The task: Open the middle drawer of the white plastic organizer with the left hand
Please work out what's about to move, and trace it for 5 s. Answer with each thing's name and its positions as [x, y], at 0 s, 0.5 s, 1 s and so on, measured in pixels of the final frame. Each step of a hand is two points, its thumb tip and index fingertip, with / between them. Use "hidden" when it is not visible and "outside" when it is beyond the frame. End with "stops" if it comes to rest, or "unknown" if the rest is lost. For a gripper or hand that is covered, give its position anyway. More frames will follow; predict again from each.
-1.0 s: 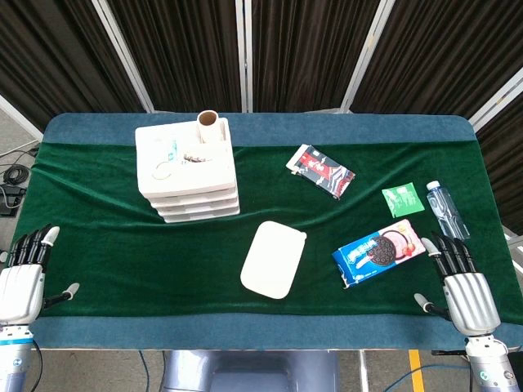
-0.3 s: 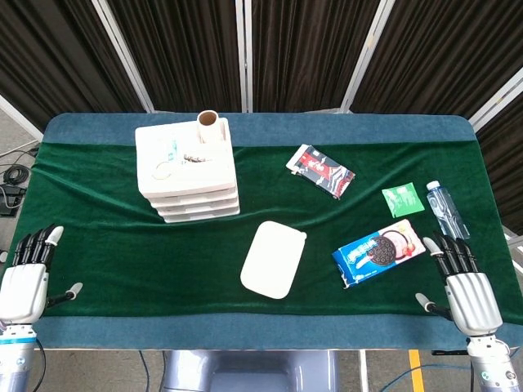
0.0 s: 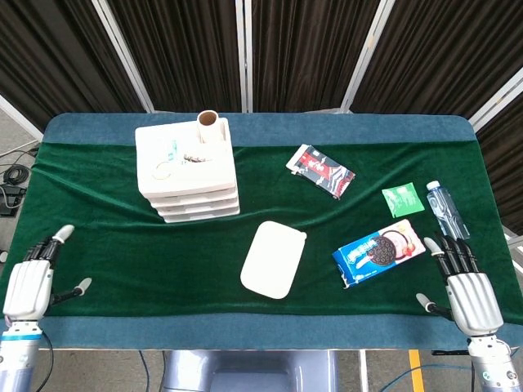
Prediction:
left robot hand: [88, 281]/[71, 227] [145, 276]/[144, 233] [178, 253]/[179, 216] [193, 239]/[192, 204] [201, 231]/[194, 201] [206, 229]/[195, 201] [209, 230]/[198, 202] [212, 237]/[201, 207] [212, 241]/[203, 211] [209, 247]/[201, 216] [199, 261]/[207, 227]
right robot hand: [419, 296]/[426, 238] [422, 294]/[430, 238] [423, 294]/[434, 237] [425, 293]/[436, 236] [425, 293]/[437, 235] [424, 293]/[435, 236] stops

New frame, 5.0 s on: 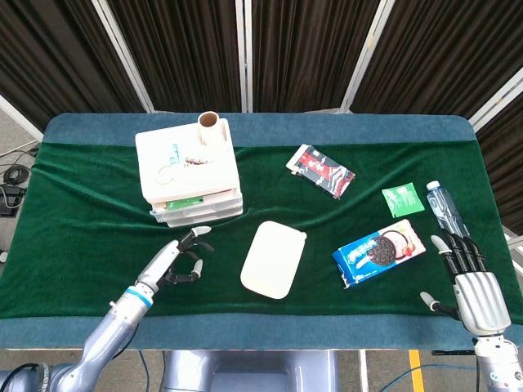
translucent middle drawer: [194, 191] [194, 191] [194, 191] [194, 191] [194, 191] [195, 194] [197, 201] [199, 205] [199, 208] stops
left robot hand: [200, 262]/[209, 229] [177, 248]/[181, 206] [177, 244]/[185, 205] [184, 234]/[193, 202] [182, 229]/[192, 200] [184, 231]/[188, 207] [188, 238]/[194, 217] [193, 246]/[204, 228] [194, 249]/[204, 232] [195, 251]/[205, 234] [195, 253]/[206, 235]

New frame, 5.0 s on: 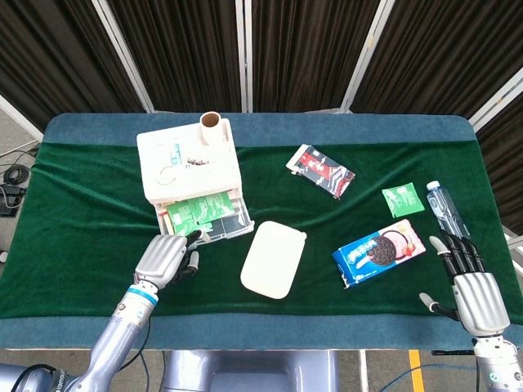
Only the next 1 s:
left robot hand: [195, 253]/[206, 235] [195, 252]/[207, 230] [182, 249]/[193, 211]

